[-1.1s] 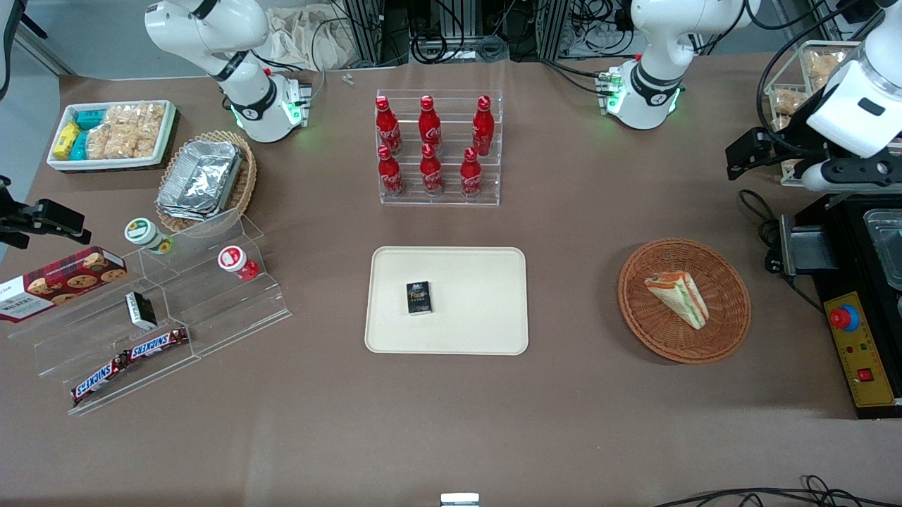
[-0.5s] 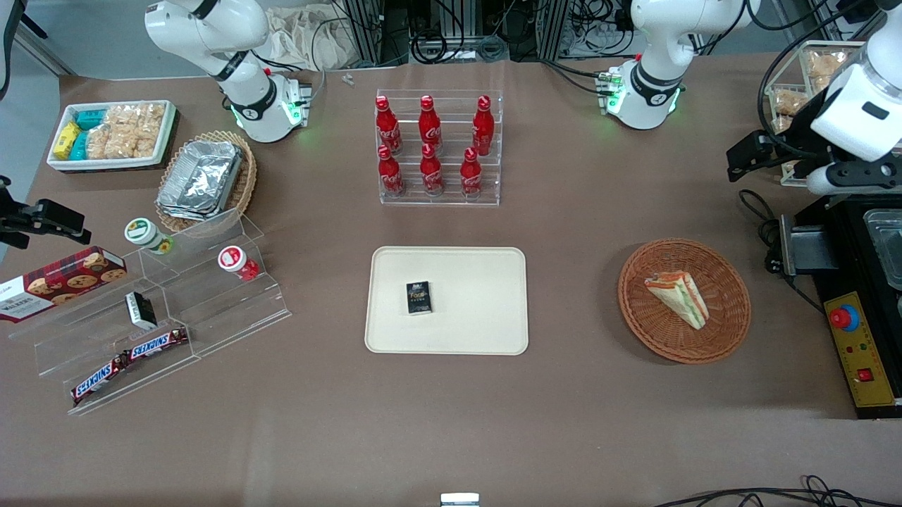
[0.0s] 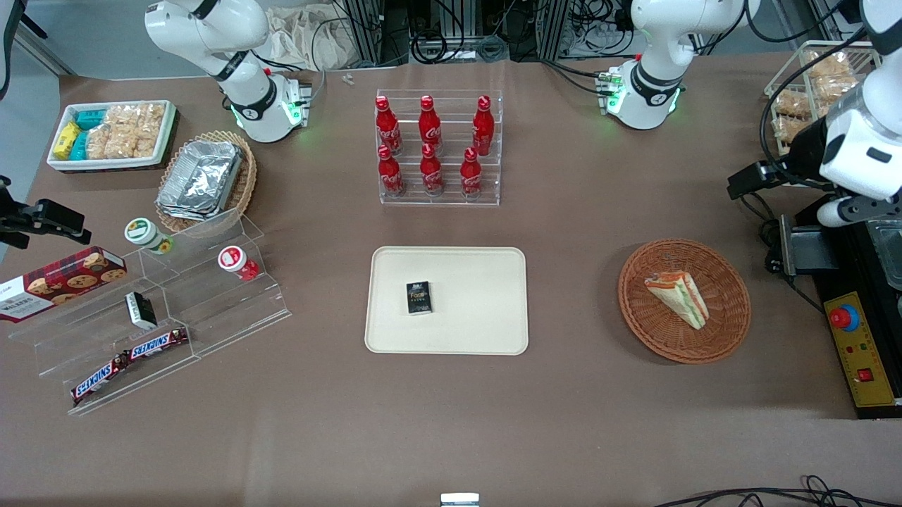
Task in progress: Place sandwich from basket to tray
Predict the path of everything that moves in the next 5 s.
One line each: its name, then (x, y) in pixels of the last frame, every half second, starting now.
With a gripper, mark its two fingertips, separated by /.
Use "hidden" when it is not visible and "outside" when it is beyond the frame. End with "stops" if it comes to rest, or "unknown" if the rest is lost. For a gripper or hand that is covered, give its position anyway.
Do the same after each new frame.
wrapped triangular sandwich: (679, 297) (679, 297) (679, 297) (679, 297) (679, 297) (679, 297) (683, 296) (695, 293) (673, 261) (617, 263) (555, 270)
gripper: (735, 203)/(788, 189) (720, 239)/(762, 218) (695, 271)/(727, 245) (681, 292)/(708, 265) (674, 304)/(699, 277) (671, 308)/(696, 282) (679, 304)/(691, 291) (697, 295)/(703, 290) (681, 260)/(688, 256) (595, 249)/(603, 247) (526, 254)/(533, 254)

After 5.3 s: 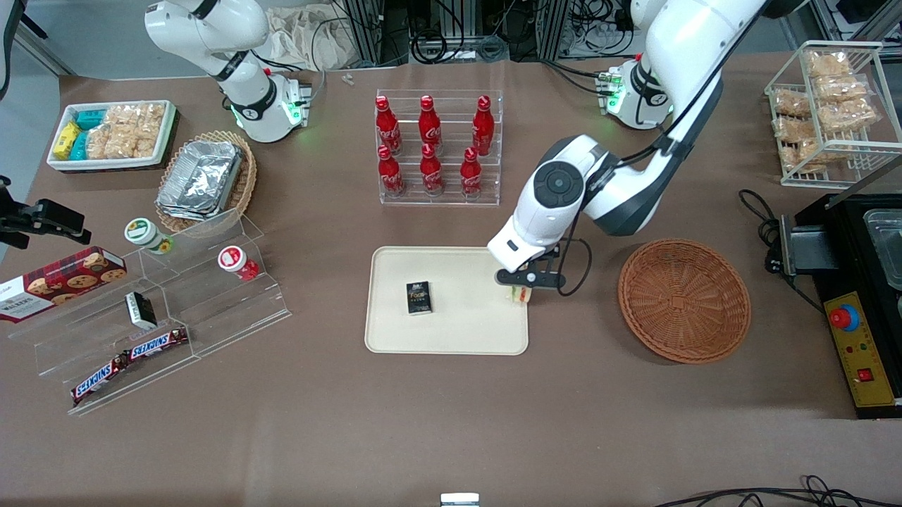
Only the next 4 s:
wrapped triangular sandwich: (520, 275) (505, 291) stops
gripper: (515, 265)/(522, 266) (502, 283)/(508, 284) (506, 294)/(512, 295) (498, 294)/(520, 296) (496, 302)/(535, 304) (541, 290)/(587, 288) (628, 257)/(681, 253) (681, 209)/(737, 205) (728, 168)/(786, 162)

